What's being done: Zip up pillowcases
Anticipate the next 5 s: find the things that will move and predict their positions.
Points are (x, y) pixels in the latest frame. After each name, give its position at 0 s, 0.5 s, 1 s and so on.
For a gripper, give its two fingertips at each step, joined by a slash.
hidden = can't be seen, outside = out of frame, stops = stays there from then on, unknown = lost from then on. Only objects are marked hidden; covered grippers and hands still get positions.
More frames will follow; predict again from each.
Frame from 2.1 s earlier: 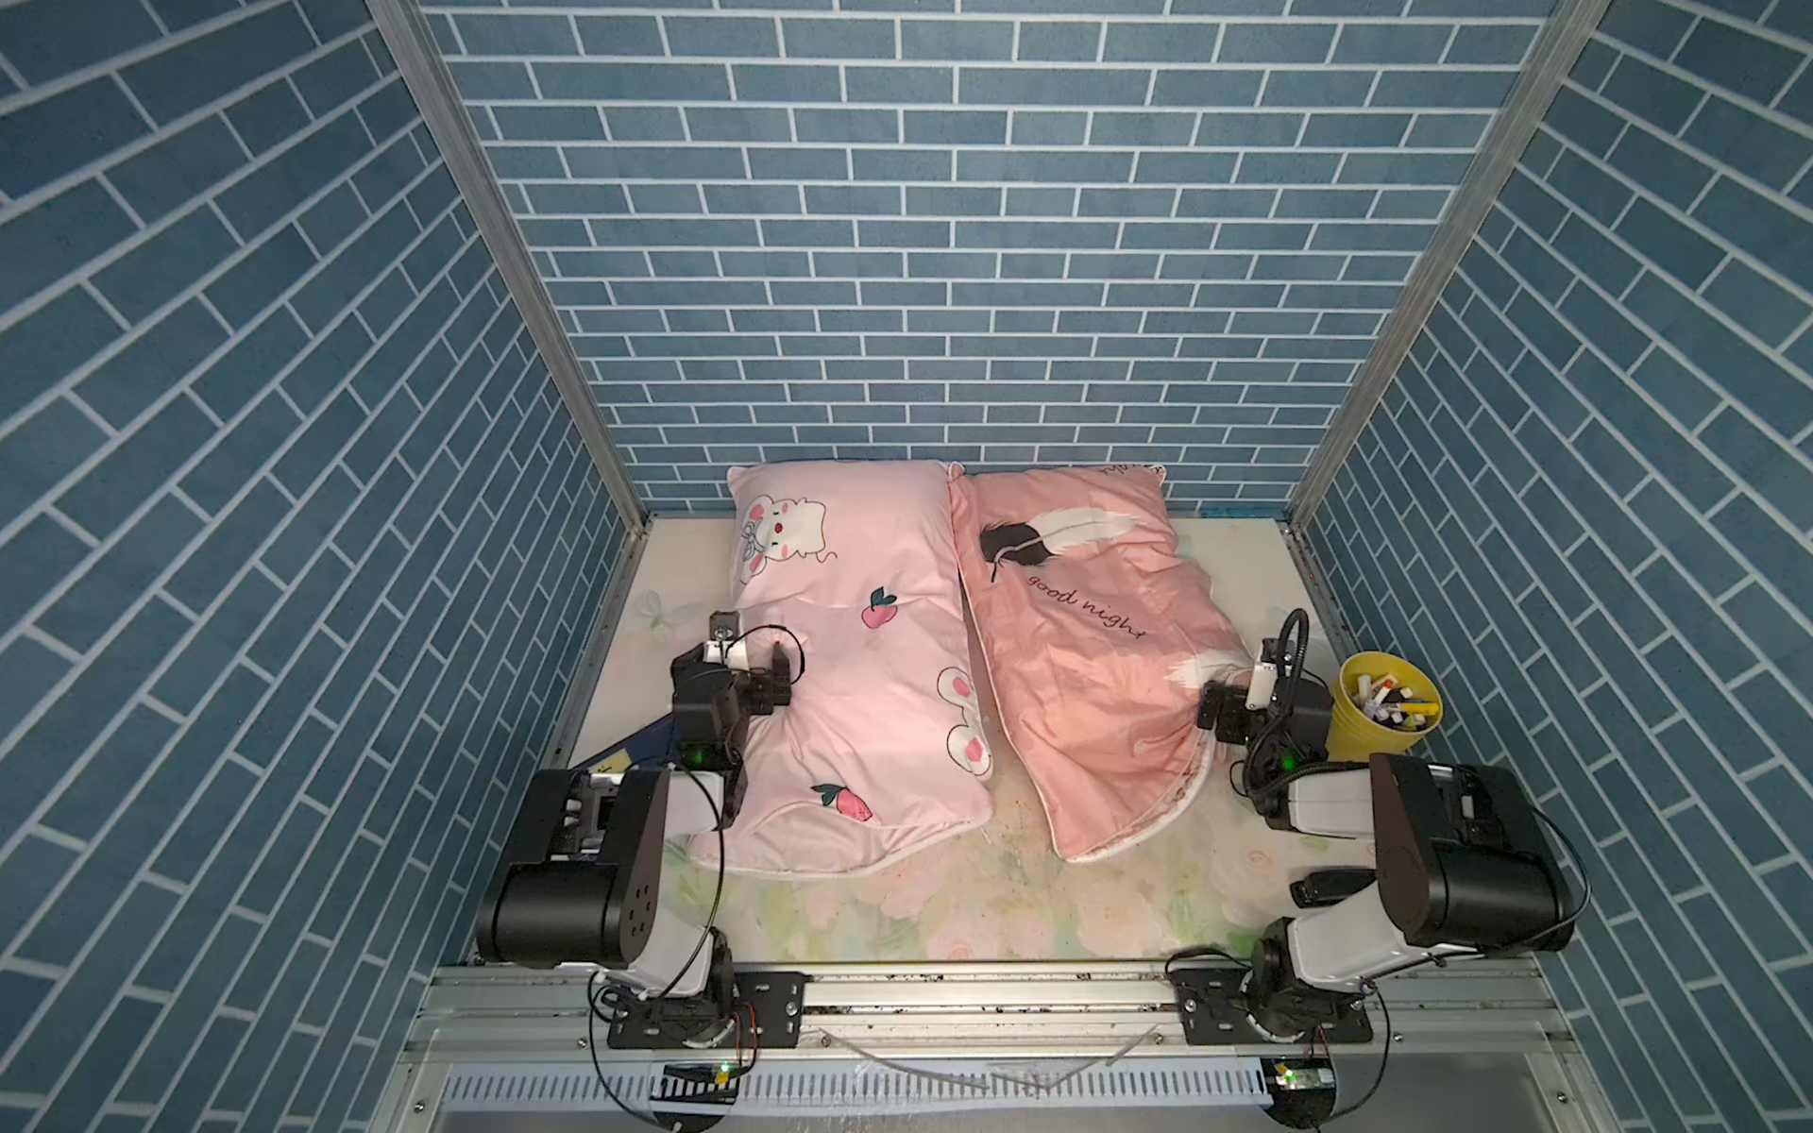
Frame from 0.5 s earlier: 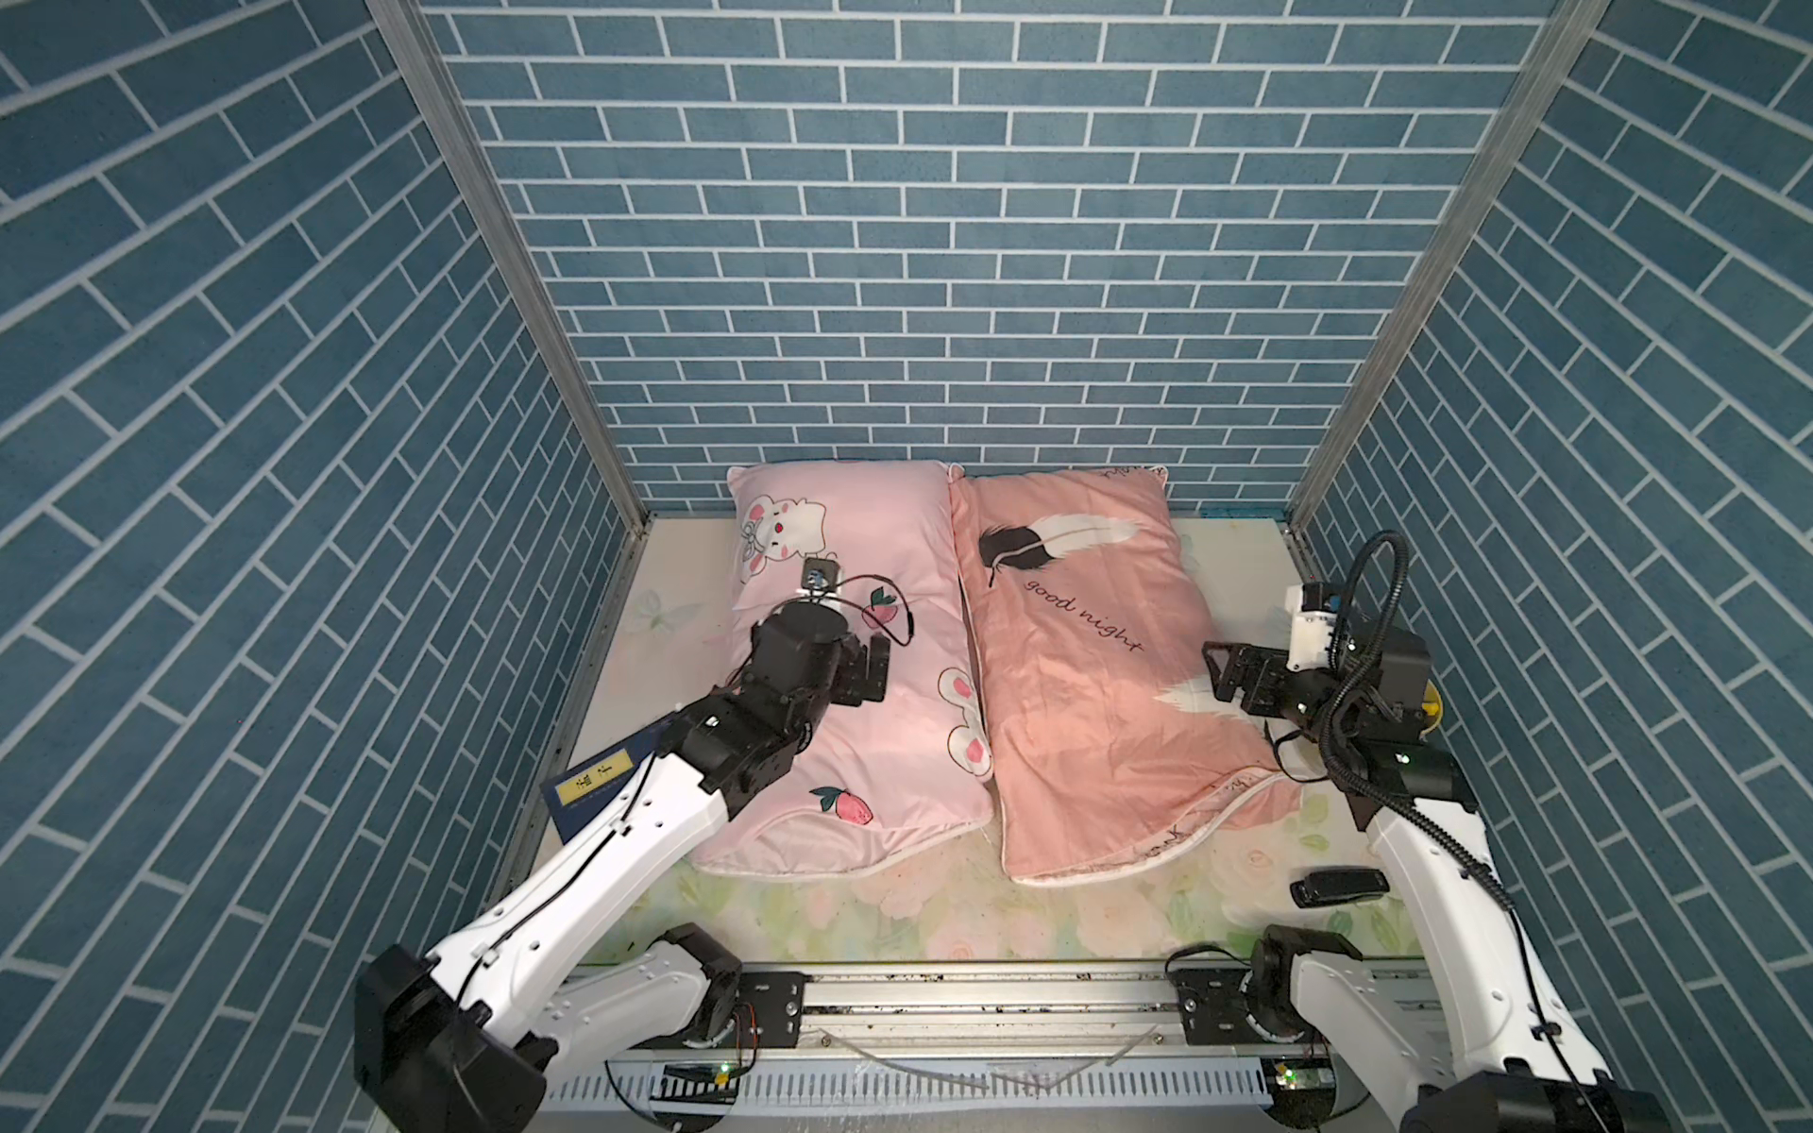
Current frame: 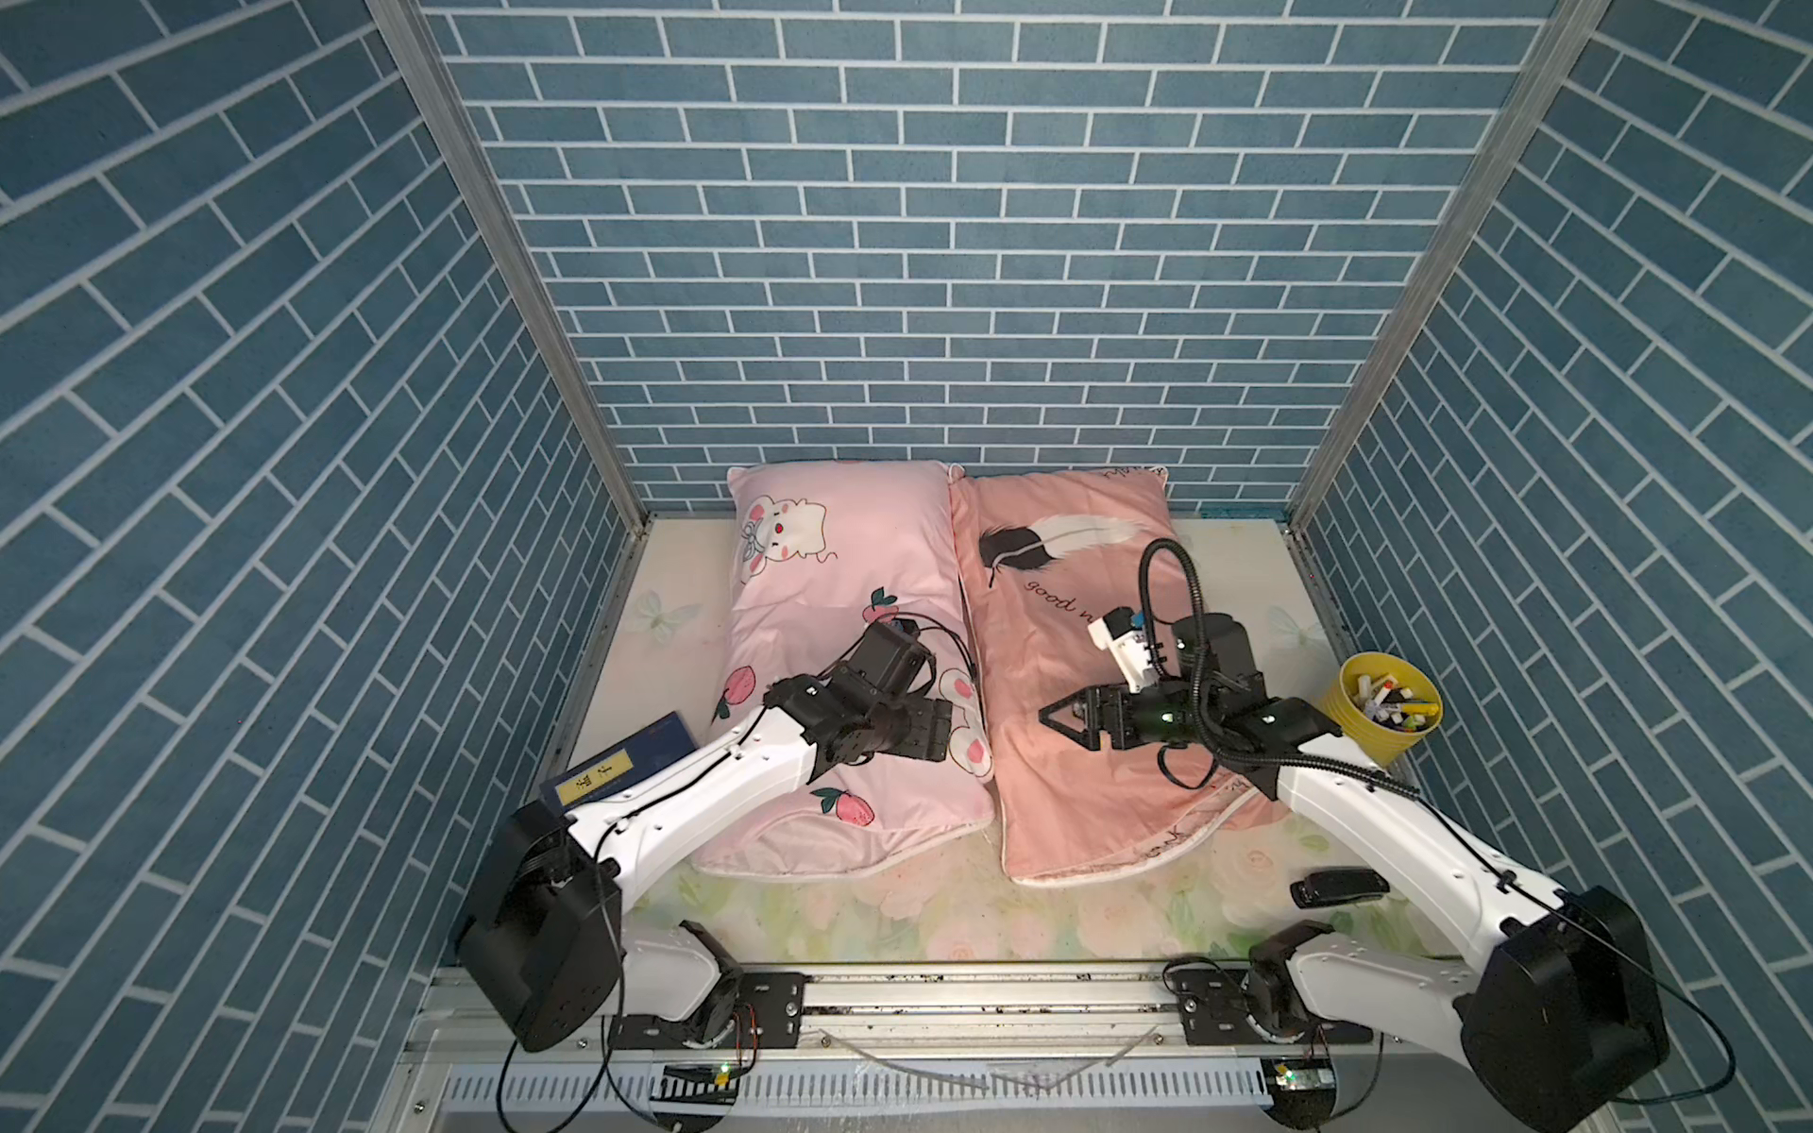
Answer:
robot's left gripper: (890, 719)/(949, 727) (890, 708)/(939, 700) (884, 703)/(930, 689) (884, 702)/(930, 688) (882, 702)/(928, 687) (882, 701)/(928, 687) (873, 698)/(926, 681) (839, 676)/(898, 666) (934, 815)/(957, 806) (963, 800)/(979, 790) (963, 798)/(980, 786)
robot's right gripper: (1041, 715)/(1072, 710) (967, 749)/(990, 746) (948, 770)/(978, 769) (937, 789)/(964, 790) (959, 808)/(973, 813) (962, 801)/(973, 804) (969, 802)/(970, 802) (972, 807)/(973, 808) (969, 802)/(970, 803) (959, 782)/(960, 783) (956, 779)/(957, 780)

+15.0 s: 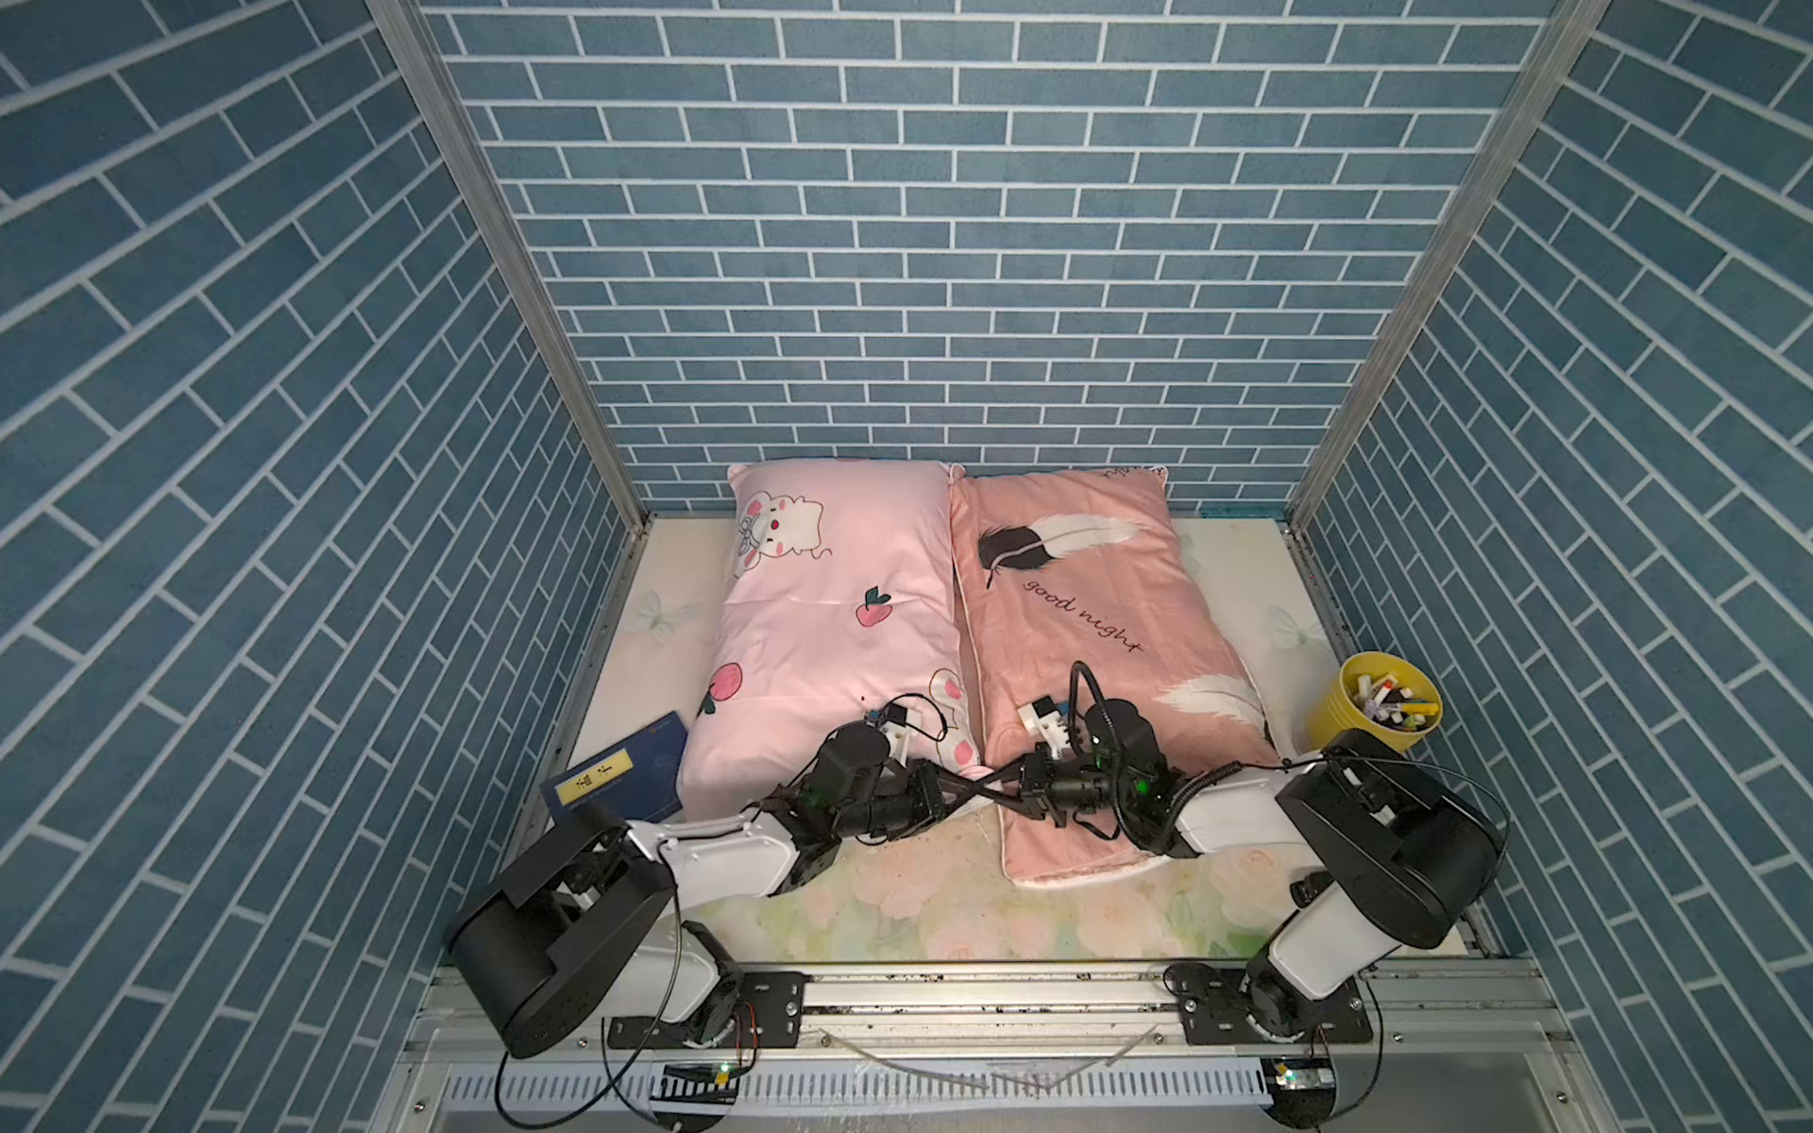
light pink cartoon pillow: (836, 651) (836, 651) (836, 651) (836, 651) (836, 651) (836, 651) (840, 651) (849, 653) (860, 654) stops
robot's left gripper: (970, 796)/(978, 791) (972, 797)/(979, 793) (970, 802)/(979, 797) (973, 801)/(976, 799) (974, 805)/(974, 805) (971, 808)/(971, 808) (945, 815)/(945, 815) (887, 836)/(887, 836) (850, 853)/(850, 853) (828, 869)/(828, 869) (813, 874)/(813, 874)
robot's right gripper: (974, 789)/(975, 789) (975, 789)/(975, 789) (975, 788)/(976, 789) (976, 788)/(976, 789) (976, 787)/(976, 788) (981, 791)/(982, 792) (992, 778)/(993, 778) (1002, 752)/(1003, 753) (1027, 729)/(1028, 729) (1050, 687)/(1051, 688) (1052, 677)/(1053, 677)

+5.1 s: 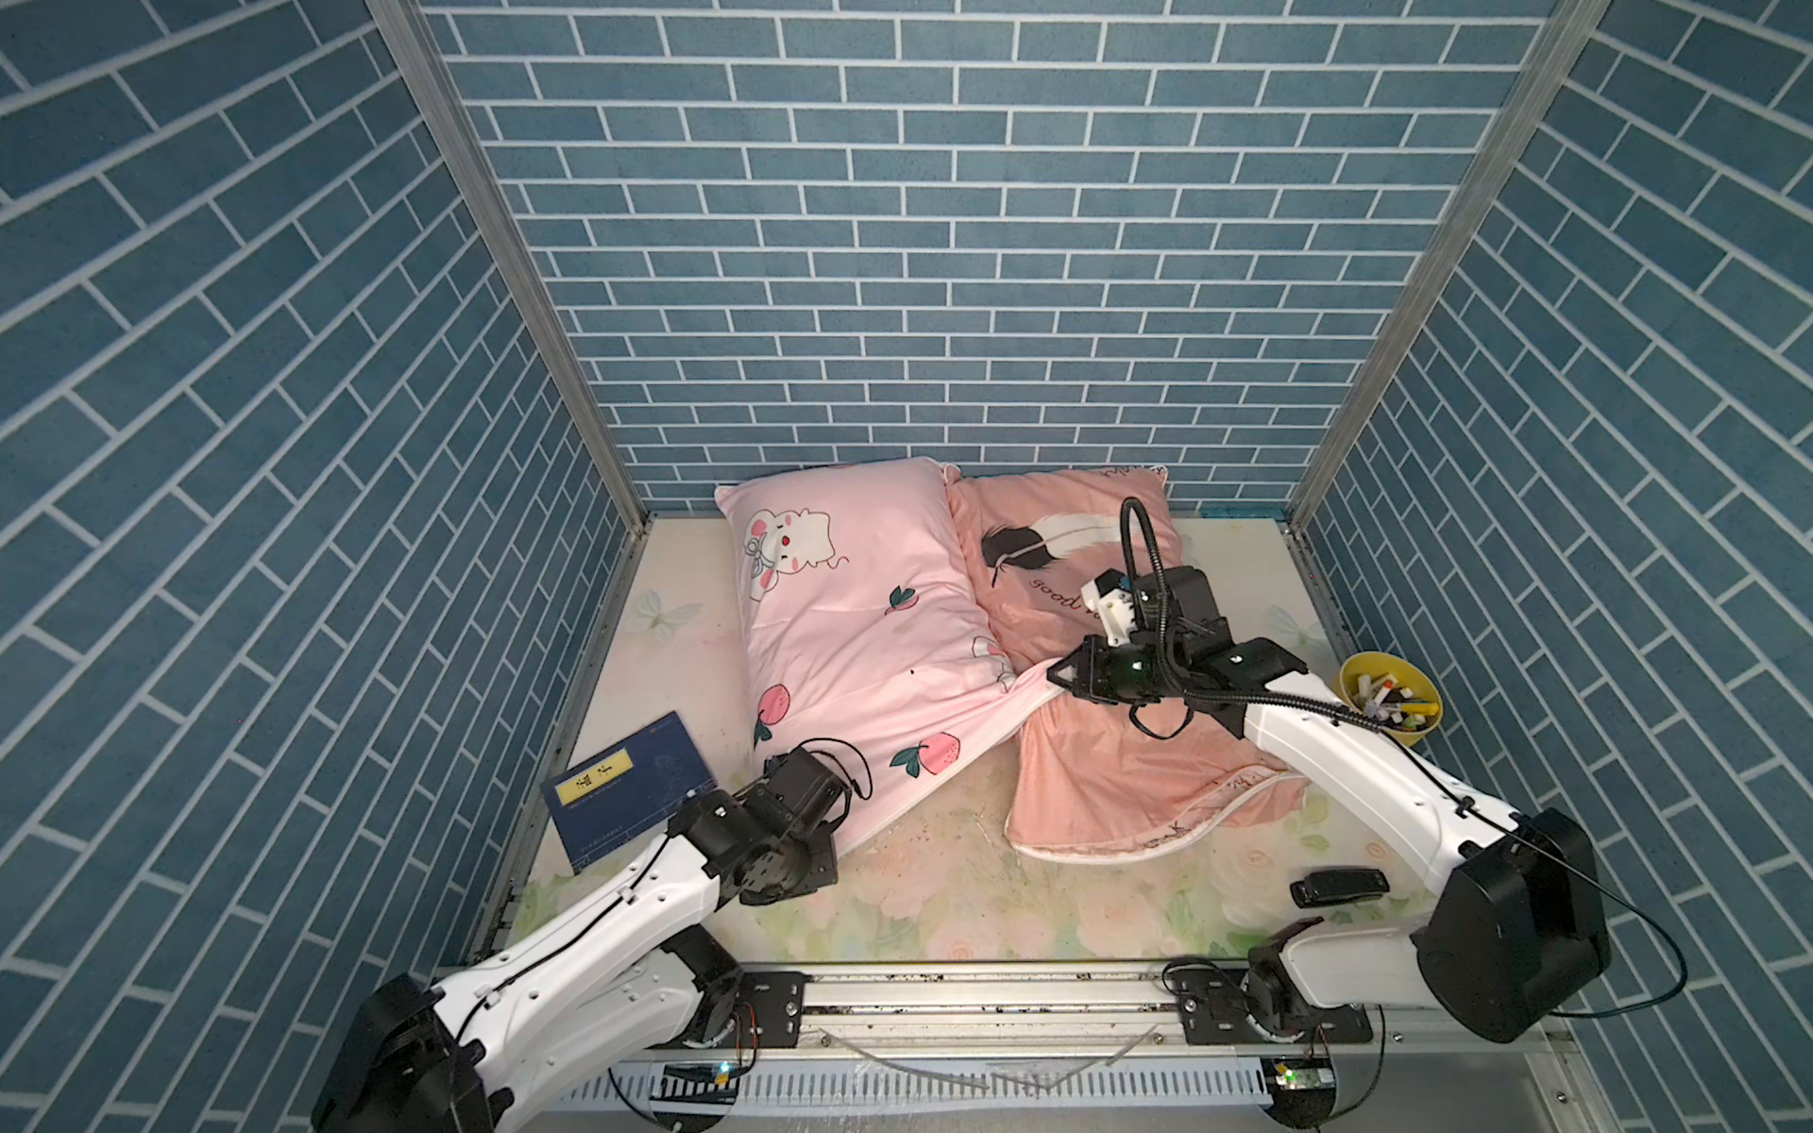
light pink cartoon pillow: (873, 654) (873, 668) (873, 671) (857, 666) (828, 657) stops
robot's left gripper: (812, 873)/(812, 873) (786, 750)/(866, 747) (997, 681)/(1041, 695) (955, 744)/(989, 751) (945, 656)/(985, 661) (1089, 679)/(1120, 681) (1069, 669)/(1097, 666) (1059, 660)/(1086, 654) stops
robot's right gripper: (1051, 672)/(1052, 672) (1043, 667)/(1092, 675) (1171, 671)/(1240, 686) (1223, 680)/(1270, 707) (1166, 670)/(1196, 692) (1187, 641)/(1225, 661) (1220, 716)/(1245, 737) (1241, 770)/(1265, 790) (1229, 754)/(1251, 782) (1218, 772)/(1235, 797) (1220, 765)/(1236, 788)

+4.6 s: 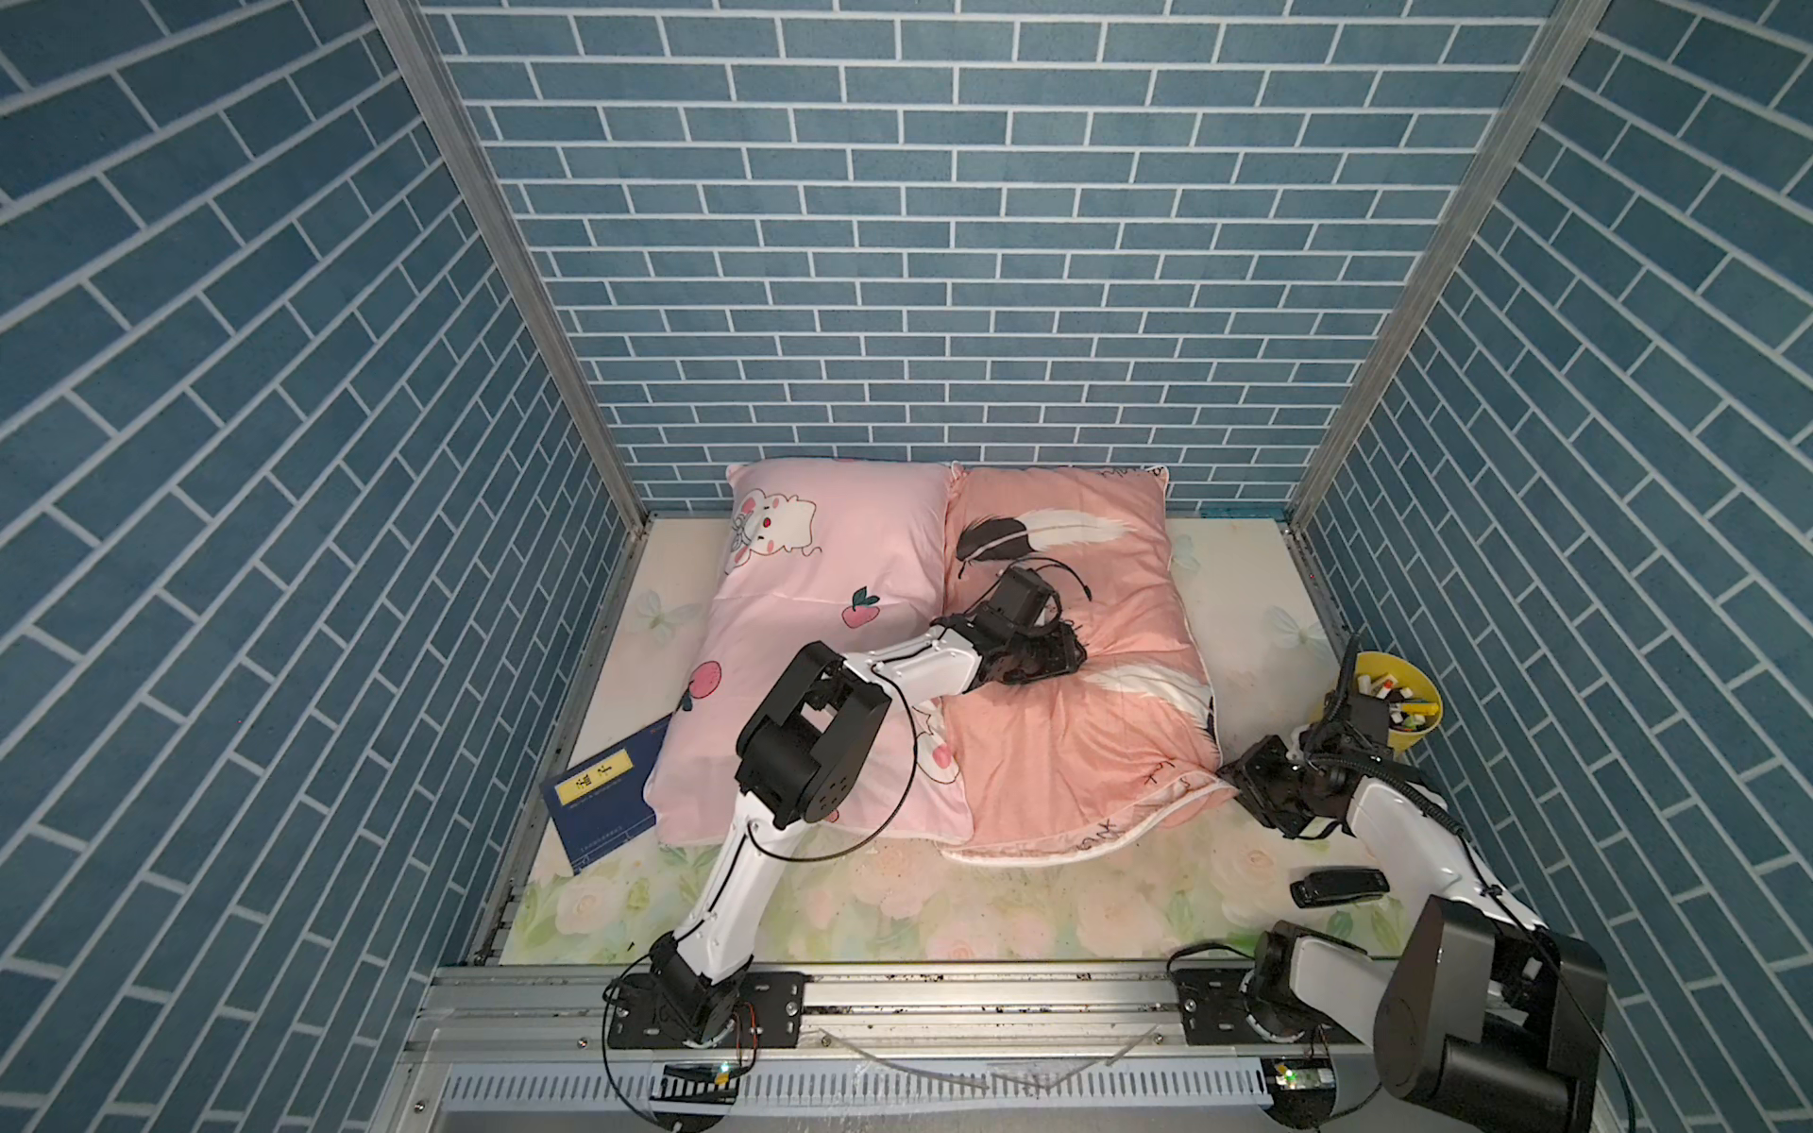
robot's left gripper: (1055, 659)/(1081, 653) (1050, 659)/(1076, 653) (1036, 652)/(1082, 639) (1052, 664)/(1099, 653) (1160, 753)/(1182, 740) (1178, 756)/(1195, 740) (1184, 755)/(1198, 740) (1168, 768)/(1182, 752) stops
robot's right gripper: (1220, 770)/(1233, 790) (1223, 770)/(1232, 783) (1226, 777)/(1226, 779) (1208, 759)/(1209, 760) (1191, 733)/(1192, 734) (1192, 727)/(1193, 727) (1183, 729)/(1183, 730) (1186, 729)/(1187, 730) (1174, 738)/(1174, 740) (1173, 743)/(1173, 744) (1165, 764)/(1170, 779)

